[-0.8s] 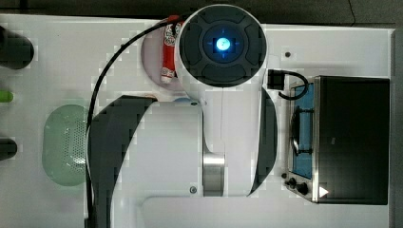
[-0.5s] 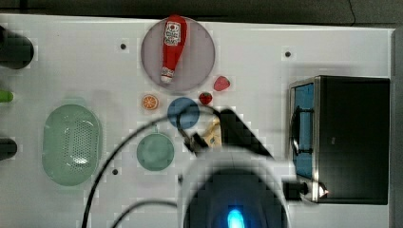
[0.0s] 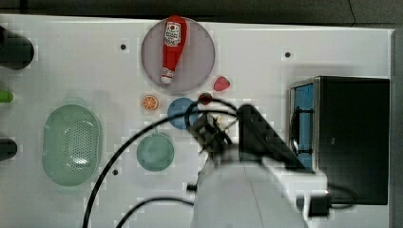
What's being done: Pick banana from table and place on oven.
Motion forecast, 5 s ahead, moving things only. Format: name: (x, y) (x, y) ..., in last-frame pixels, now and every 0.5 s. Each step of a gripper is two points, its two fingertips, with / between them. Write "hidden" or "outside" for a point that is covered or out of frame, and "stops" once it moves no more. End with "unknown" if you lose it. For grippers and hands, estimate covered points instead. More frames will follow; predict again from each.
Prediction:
peeled yellow banana: (215, 133) (215, 133) (215, 133) hidden hidden hidden hidden (247, 121) hidden (351, 118) (361, 135)
gripper: (244, 166)/(213, 128) (232, 151)/(212, 124) (225, 143)/(207, 121) (219, 143)/(203, 123) (222, 147)/(212, 135) (221, 140)/(214, 131) (218, 143)/(210, 133) (232, 143)/(218, 126) (272, 123)/(261, 110) (355, 159)/(344, 148) (394, 173)/(369, 151)

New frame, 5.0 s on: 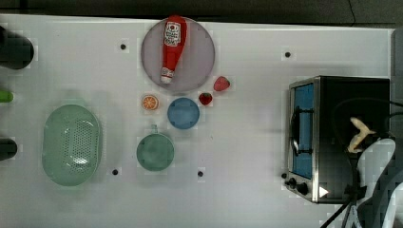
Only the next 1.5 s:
gripper: (395, 173)/(368, 149) (385, 153)/(352, 131) (327, 151)/(294, 123) (238, 160)/(200, 123)

